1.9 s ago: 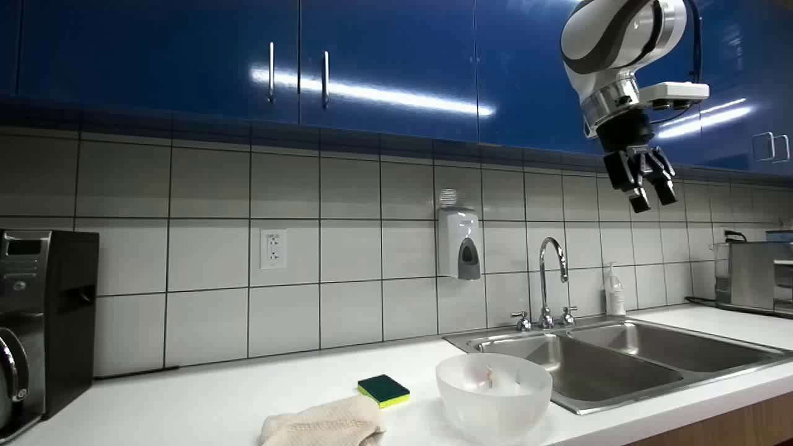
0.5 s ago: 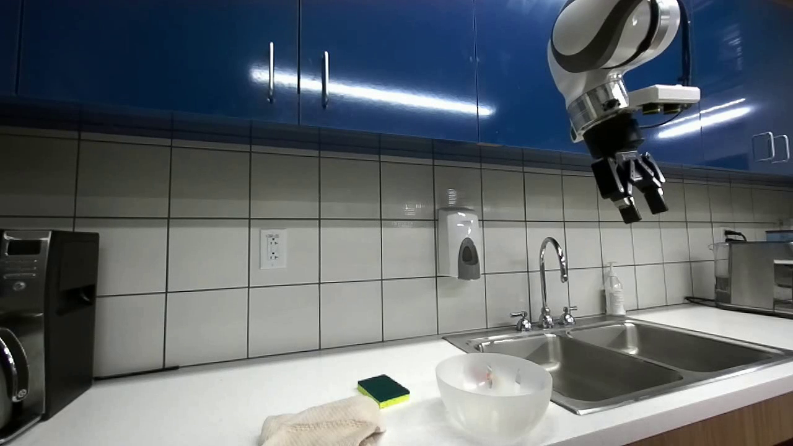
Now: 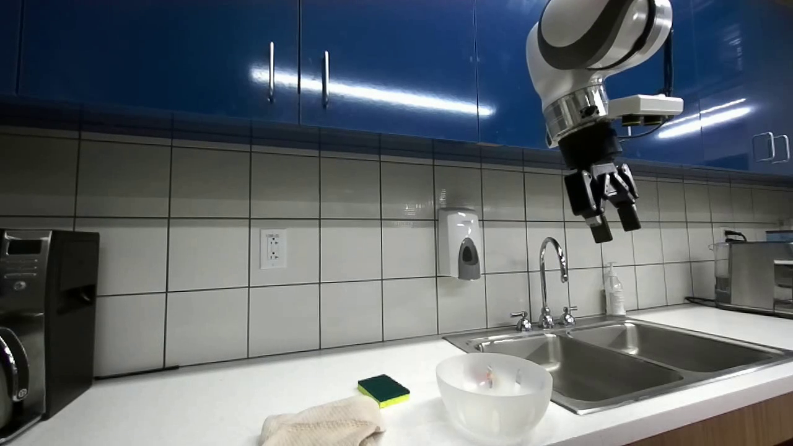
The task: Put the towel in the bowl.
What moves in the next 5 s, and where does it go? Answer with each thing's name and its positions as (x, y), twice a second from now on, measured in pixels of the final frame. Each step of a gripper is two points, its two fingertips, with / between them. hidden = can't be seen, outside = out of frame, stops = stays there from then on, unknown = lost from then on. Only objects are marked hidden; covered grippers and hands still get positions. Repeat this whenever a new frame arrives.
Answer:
gripper: (631, 230)/(608, 241) (584, 253)/(551, 263) (538, 264)/(499, 275) (499, 287)/(457, 300) (460, 310)/(417, 324) (423, 335)/(379, 351) (394, 372)/(348, 392) (380, 396)/(333, 420) (373, 412)/(325, 438) (378, 423)/outside (377, 434)/outside

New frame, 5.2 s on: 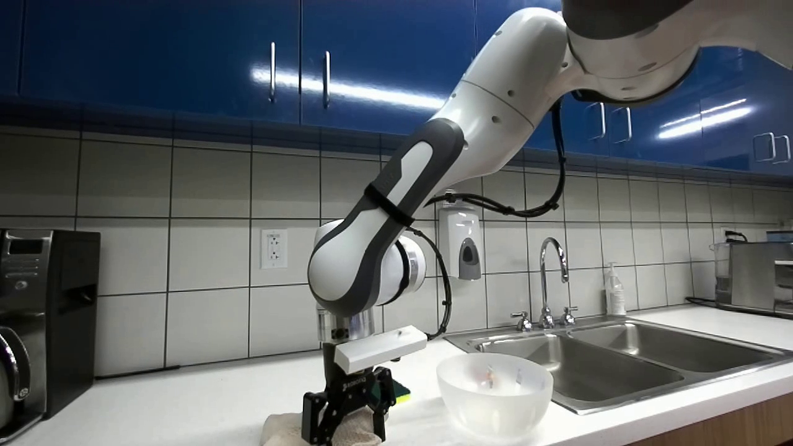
beige towel: (325, 426) (323, 428) (322, 429) (325, 420) (335, 396) (365, 369) (402, 342) (443, 327) (491, 338) (502, 353) (499, 370)
gripper: (377, 439)/outside outside outside outside (345, 391)/(341, 393) (356, 336)/(352, 338) (394, 308)/(391, 309) (453, 312)/(450, 313) (498, 324)/(495, 326) (522, 344)/(519, 345) (519, 367)/(516, 368)

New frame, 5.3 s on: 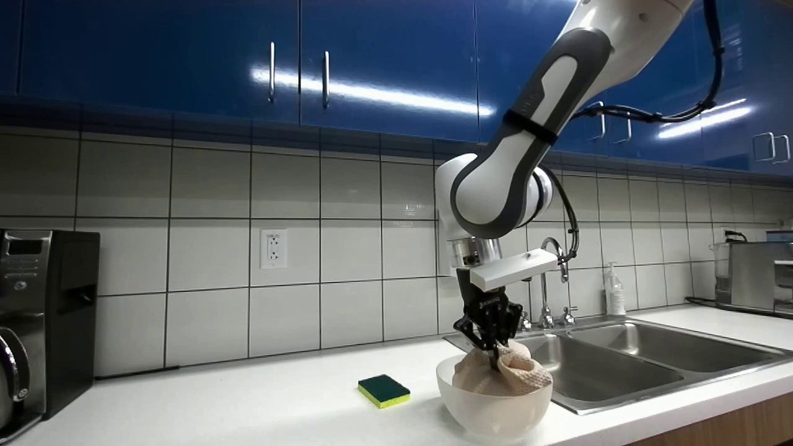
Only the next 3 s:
gripper: (502, 366)/(498, 368) (500, 368)/(487, 375) (508, 360)/(474, 376) (507, 351)/(469, 369) (516, 343)/(478, 363) (538, 334)/(504, 358) unknown

